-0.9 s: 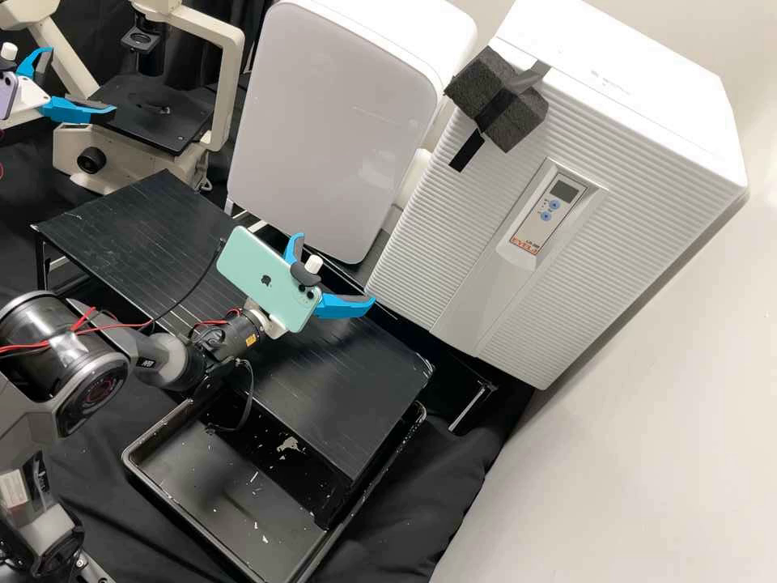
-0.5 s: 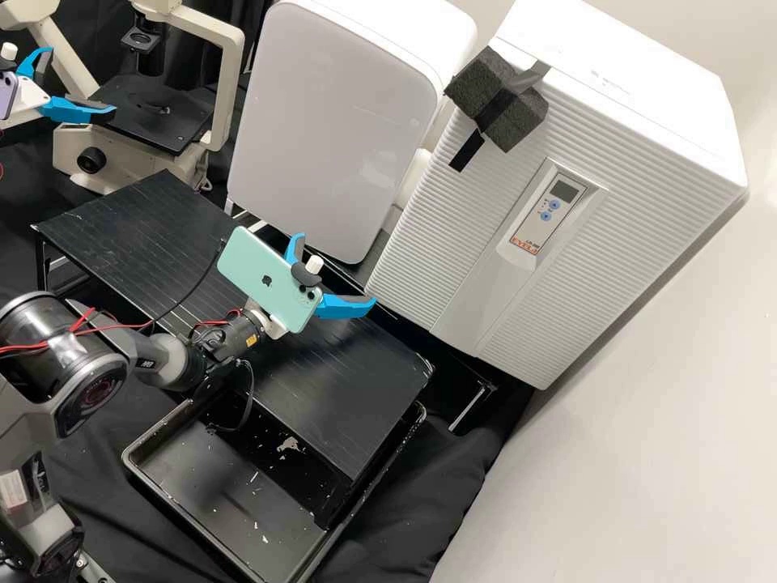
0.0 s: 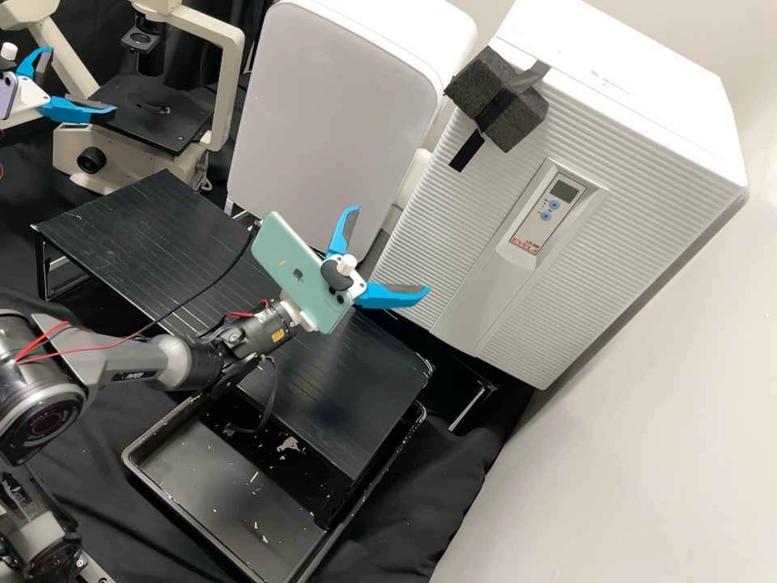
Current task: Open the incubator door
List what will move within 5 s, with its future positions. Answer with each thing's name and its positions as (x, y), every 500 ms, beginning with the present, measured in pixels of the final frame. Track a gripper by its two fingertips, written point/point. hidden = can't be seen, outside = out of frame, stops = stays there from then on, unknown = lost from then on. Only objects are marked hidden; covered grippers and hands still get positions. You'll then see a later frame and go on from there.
right gripper: (358, 206)/(430, 288) (395, 183)/(464, 270) (419, 176)/(486, 265) (420, 176)/(484, 256) (421, 175)/(477, 239) (420, 176)/(473, 231) (417, 181)/(461, 227) (413, 189)/(444, 226) (404, 173)/(444, 219) (414, 172)/(456, 223) (421, 172)/(464, 223)

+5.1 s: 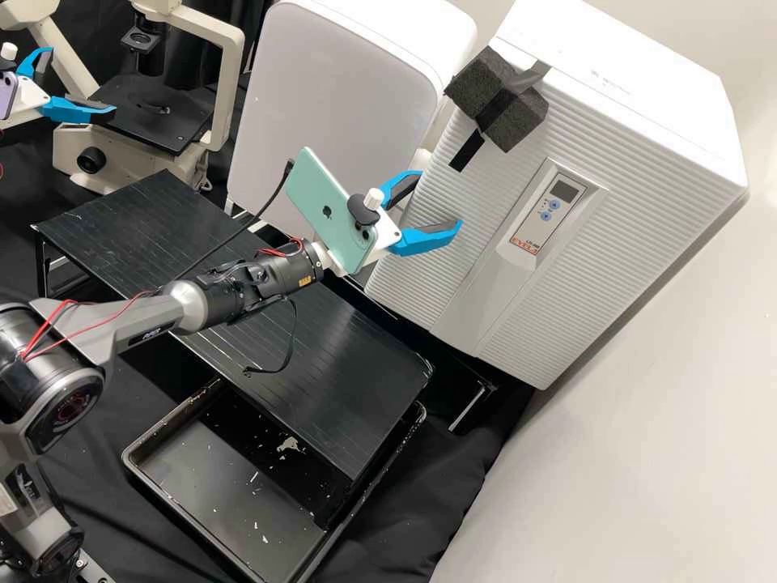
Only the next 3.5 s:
white ribbed incubator door: (534, 226) (534, 226) (534, 226) (534, 229) (535, 244) (550, 282) (571, 312) (577, 318)
right gripper: (421, 172)/(461, 220) (420, 174)/(456, 215) (420, 175)/(454, 213) (418, 181)/(448, 212) (410, 204)/(429, 227) (387, 226)/(392, 239) (361, 225)/(365, 231) (354, 222)/(358, 231)

